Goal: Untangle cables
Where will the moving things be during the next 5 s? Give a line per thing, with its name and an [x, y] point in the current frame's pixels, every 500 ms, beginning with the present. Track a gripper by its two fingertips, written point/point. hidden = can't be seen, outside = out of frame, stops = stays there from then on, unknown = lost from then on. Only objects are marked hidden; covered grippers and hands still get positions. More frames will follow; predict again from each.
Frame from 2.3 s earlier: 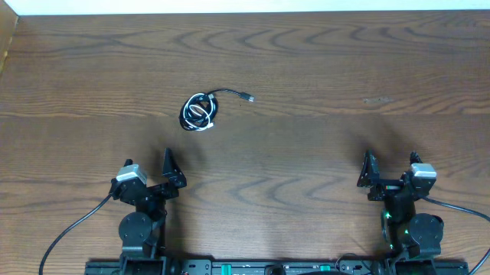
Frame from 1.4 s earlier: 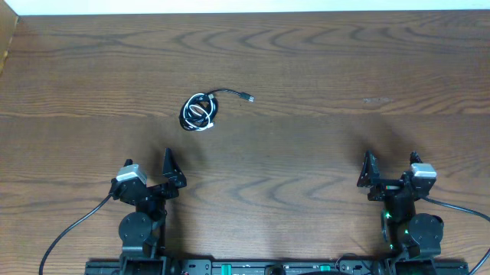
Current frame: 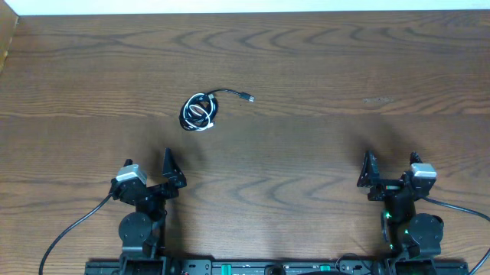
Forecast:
black cable: [205, 109] [205, 109] [205, 109] [205, 109] [205, 109] [205, 109] [205, 109] [205, 109] [205, 113] [205, 117] [204, 120]
white cable: [198, 112] [198, 112] [198, 112] [198, 112] [198, 112] [198, 112] [198, 112] [198, 112] [200, 116] [202, 122] [202, 122]
robot's left gripper: [132, 160]/[168, 150] [132, 160]/[168, 150] [132, 160]/[168, 150] [132, 160]/[168, 150] [132, 163]/[170, 154] [129, 135]/[173, 128] [170, 120]/[185, 118] [176, 119]/[189, 114] [185, 125]/[187, 124] [207, 136]/[208, 136] [208, 148]/[210, 147]

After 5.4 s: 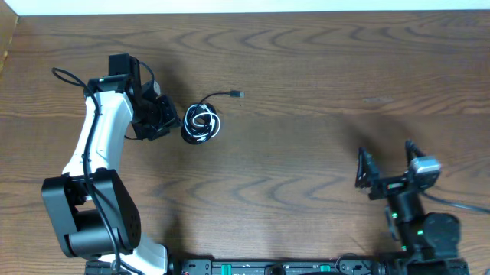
black cable: [204, 120] [204, 120] [204, 120] [204, 120] [204, 120] [204, 120] [205, 120] [206, 119] [215, 126] [228, 138] [242, 150]
white cable: [202, 122] [202, 122] [202, 122] [202, 122] [202, 122] [202, 122] [203, 123] [204, 123] [213, 130] [227, 140] [241, 151]
robot's left gripper: [170, 130]/[181, 123] [156, 141]/[186, 123] [170, 133]/[172, 132] [149, 142]/[174, 128] [141, 145]/[171, 127] [141, 145]/[171, 127] [141, 145]/[171, 127] [141, 145]/[171, 127] [141, 145]/[171, 127] [152, 145]/[182, 127] [183, 143]/[203, 134]
robot's right gripper: [362, 146]/[404, 140] [341, 84]/[379, 76] [312, 86]/[314, 87] [241, 116]/[252, 114] [209, 122]/[223, 116] [219, 109]/[227, 106] [214, 116]/[223, 112] [213, 116]/[219, 112] [231, 123]/[231, 123] [251, 143]/[251, 143] [259, 146]/[259, 146]

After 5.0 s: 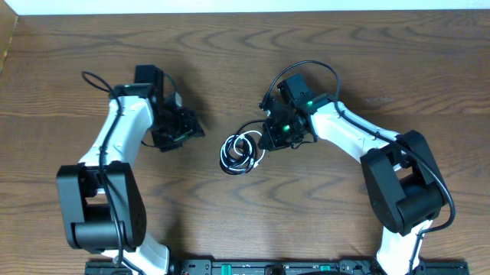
black cable: [242, 150] [242, 149] [242, 149] [242, 148] [240, 144] [236, 139] [236, 141] stops
white cable: [241, 151] [241, 149] [242, 148] [242, 148] [241, 143] [238, 137] [236, 140] [235, 144] [238, 148] stops
robot's left gripper: [183, 143]/[203, 134] [205, 147]/[206, 147] [217, 152]/[224, 149] [217, 159]/[227, 154] [220, 154]/[222, 153] [222, 141]/[223, 140] [226, 141]/[227, 141] [220, 142]/[221, 142] stops
robot's right gripper: [259, 146]/[259, 146] [254, 141]/[254, 141] [256, 139]/[256, 139] [257, 139]/[257, 139] [257, 136]/[257, 136] [249, 118]/[249, 118] [241, 130]/[241, 130] [242, 139]/[242, 139] [232, 138]/[233, 138] [244, 134]/[250, 132] [253, 138]/[257, 138]

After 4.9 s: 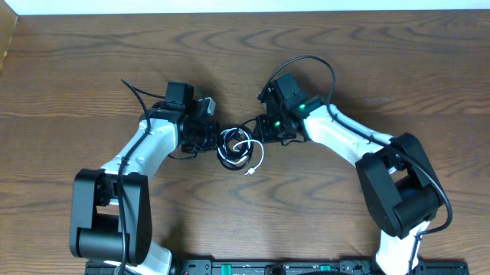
white cable: [240, 150] [239, 152] [238, 153] [236, 154] [234, 153] [235, 153] [237, 153] [238, 150] [238, 146] [239, 143] [237, 139]
robot's left gripper: [221, 142]/[222, 142] [221, 142]/[222, 142] [221, 142]/[222, 142] [221, 142]/[222, 142] [214, 144]/[221, 143] [208, 142]/[218, 139] [214, 145]/[224, 142] [223, 145]/[225, 145] [226, 143]/[227, 142] [221, 140]/[222, 139] [220, 143]/[221, 143]
robot's right gripper: [253, 136]/[258, 136] [251, 141]/[255, 140] [249, 141]/[254, 141] [242, 141]/[248, 141] [243, 141]/[248, 140] [243, 140]/[249, 139] [244, 139]/[249, 138] [245, 139]/[248, 138] [239, 114]/[248, 111] [237, 148]/[243, 146] [244, 146]/[248, 145]

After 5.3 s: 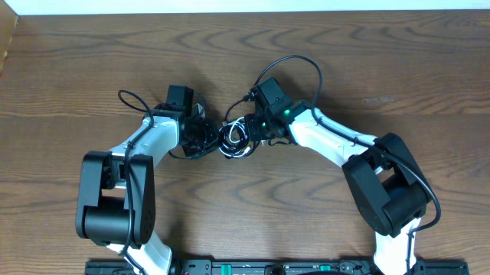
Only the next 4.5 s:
black cable: [236, 134] [236, 134] [237, 134] [237, 134] [237, 134] [239, 136] [243, 139] stops
robot's right gripper: [246, 130]/[251, 130] [235, 146]/[241, 146] [245, 139]/[252, 139] [258, 138]/[267, 138] [257, 143]/[262, 143] [269, 145]/[269, 145] [288, 145]/[288, 145] [287, 126]/[287, 126] [294, 115]/[294, 115] [270, 128]/[276, 123]

